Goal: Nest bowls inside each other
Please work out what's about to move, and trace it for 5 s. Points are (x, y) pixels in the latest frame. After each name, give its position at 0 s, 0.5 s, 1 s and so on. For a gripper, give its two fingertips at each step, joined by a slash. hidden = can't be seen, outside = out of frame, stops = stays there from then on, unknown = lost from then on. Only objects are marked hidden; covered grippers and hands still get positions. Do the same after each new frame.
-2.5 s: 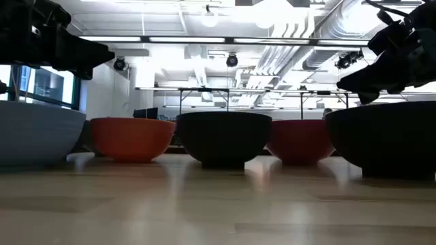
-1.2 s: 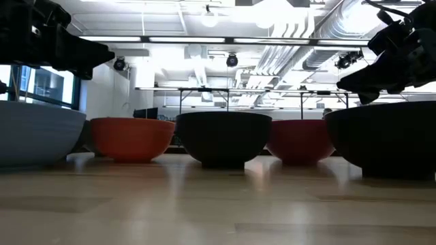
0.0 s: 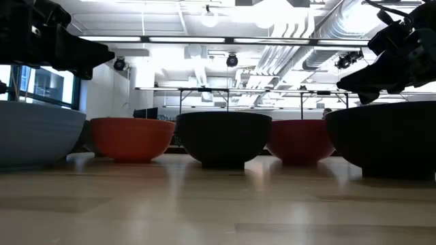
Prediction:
robot's left gripper: (114, 56)/(108, 51) (114, 56)/(108, 50) (114, 56)/(108, 50) (114, 54)/(109, 47) (114, 49)/(109, 42) (114, 49)/(109, 42) (114, 53)/(108, 46) (118, 52)/(115, 46) (118, 37)/(116, 31) stops
robot's right gripper: (340, 84)/(337, 87) (340, 83)/(337, 86) (334, 67)/(332, 70) (329, 39)/(330, 43) (322, 61)/(324, 63) (309, 66)/(311, 66) (310, 88)/(312, 88) (316, 92)/(319, 92) (313, 107)/(315, 108) (311, 114)/(316, 114) (312, 118)/(317, 119)

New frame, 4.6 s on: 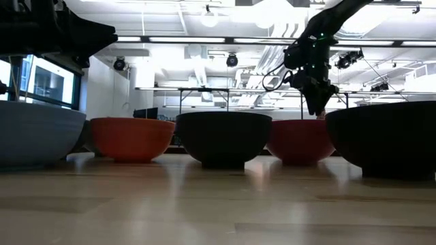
white bowl: hidden hidden hidden hidden hidden hidden (281, 111) (267, 89) (244, 65) (229, 88) (222, 89)
robot's right gripper: (311, 114)/(317, 114) (314, 120)/(319, 121) (310, 124)/(315, 126) (312, 133)/(316, 134) (315, 133)/(316, 133) (316, 131)/(316, 131) (297, 101)/(297, 101) (283, 86)/(283, 86) (262, 74)/(262, 74) (251, 94)/(251, 94) (247, 98)/(247, 98)

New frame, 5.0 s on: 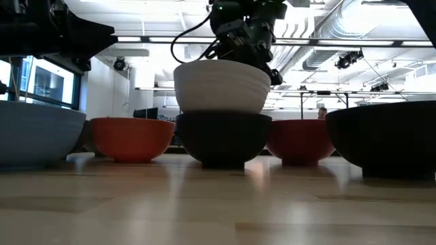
white bowl: (222, 89) (225, 114) (221, 120) (220, 126) stops
robot's left gripper: (118, 39)/(115, 32) (118, 39)/(115, 32) (118, 39)/(115, 33) (119, 45)/(116, 39) (111, 66)/(116, 61) (143, 86)/(144, 85) (154, 101)/(151, 101) (147, 120)/(142, 120) (150, 122)/(146, 121) (150, 123)/(146, 121) (146, 135)/(142, 134)
robot's right gripper: (247, 98)/(247, 98) (251, 114)/(251, 114) (247, 113)/(247, 114) (235, 91)/(241, 98) (214, 17)/(216, 25) (232, 13)/(231, 20) outside outside outside stops

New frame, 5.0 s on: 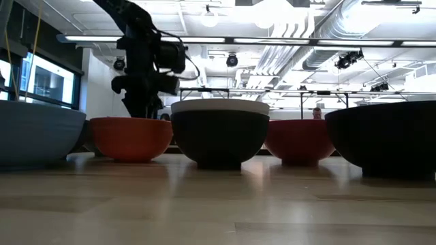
robot's left gripper: (146, 135)/(142, 134) (158, 124)/(155, 123) (152, 127)/(149, 125) (150, 126)/(150, 126) (149, 134)/(147, 133) (149, 132)/(148, 131) (149, 133)/(147, 131) (148, 132)/(146, 130) (148, 125)/(146, 123) stops

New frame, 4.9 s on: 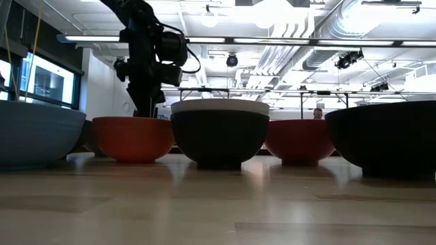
orange bowl: (135, 139) (135, 139) (135, 139) (133, 138) (140, 137) (146, 134) (141, 136) (136, 137) (131, 139) stops
robot's left gripper: (149, 125)/(147, 123) (149, 126)/(147, 125) (147, 127)/(146, 126) (146, 127)/(146, 127) (152, 115)/(152, 115) (157, 106)/(157, 106) (146, 123)/(146, 123) (149, 124)/(148, 124) (151, 124)/(149, 123) (151, 124)/(149, 123) (148, 128)/(147, 127)

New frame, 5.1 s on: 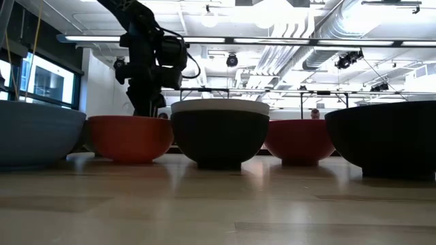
orange bowl: (131, 139) (132, 138) (139, 125) (173, 74) (204, 64) (222, 85) (223, 94) (225, 103) (226, 112) stops
robot's left gripper: (148, 128)/(147, 127) (147, 128)/(147, 128) (152, 113)/(152, 113) (184, 68)/(184, 68) (212, 72)/(212, 72) (234, 92)/(234, 92) (231, 99)/(231, 99) (231, 105)/(231, 105) (234, 108)/(232, 105) (234, 97)/(230, 87) (212, 87)/(212, 82)

